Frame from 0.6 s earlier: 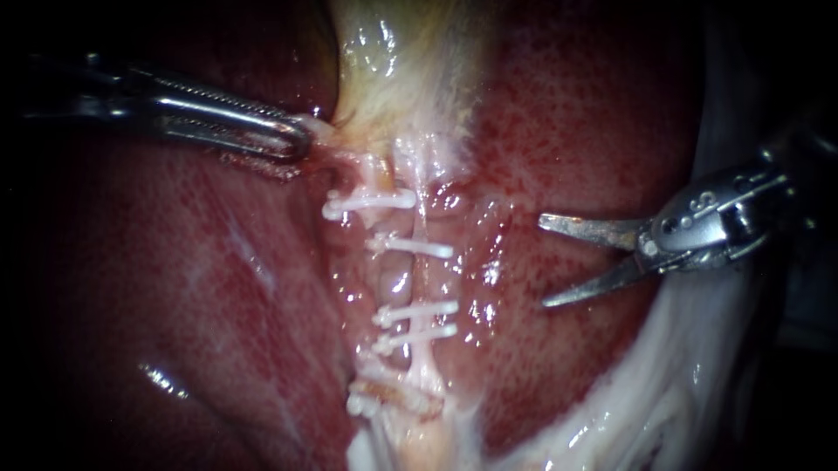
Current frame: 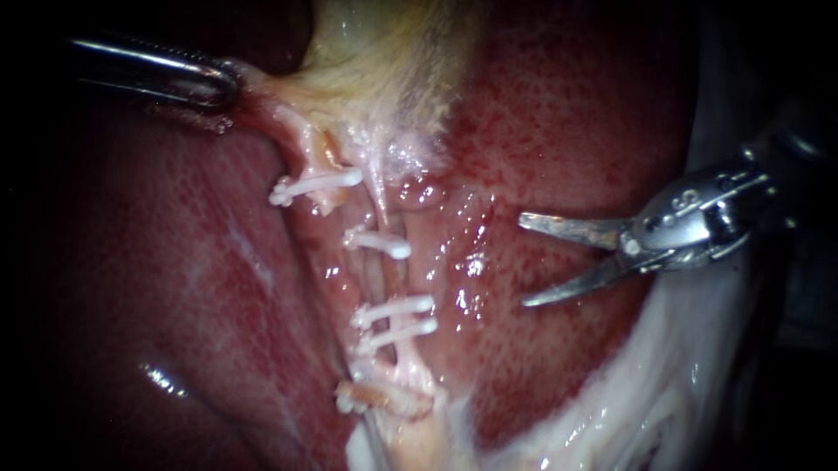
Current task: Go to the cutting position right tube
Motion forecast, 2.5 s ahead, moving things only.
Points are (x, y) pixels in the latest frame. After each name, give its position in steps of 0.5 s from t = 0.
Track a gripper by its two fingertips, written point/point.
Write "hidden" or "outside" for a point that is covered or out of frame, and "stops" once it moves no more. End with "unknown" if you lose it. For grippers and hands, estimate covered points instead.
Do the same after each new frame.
thin tissue tube with white clips: (394, 273) (394, 273) (393, 273) (389, 274) (379, 275) (371, 276)
right gripper: (520, 218)/(521, 304) (434, 246)/(433, 316) (407, 260)/(394, 317) (376, 270)/(367, 320) (319, 277)/(333, 324) (288, 280)/(309, 324)

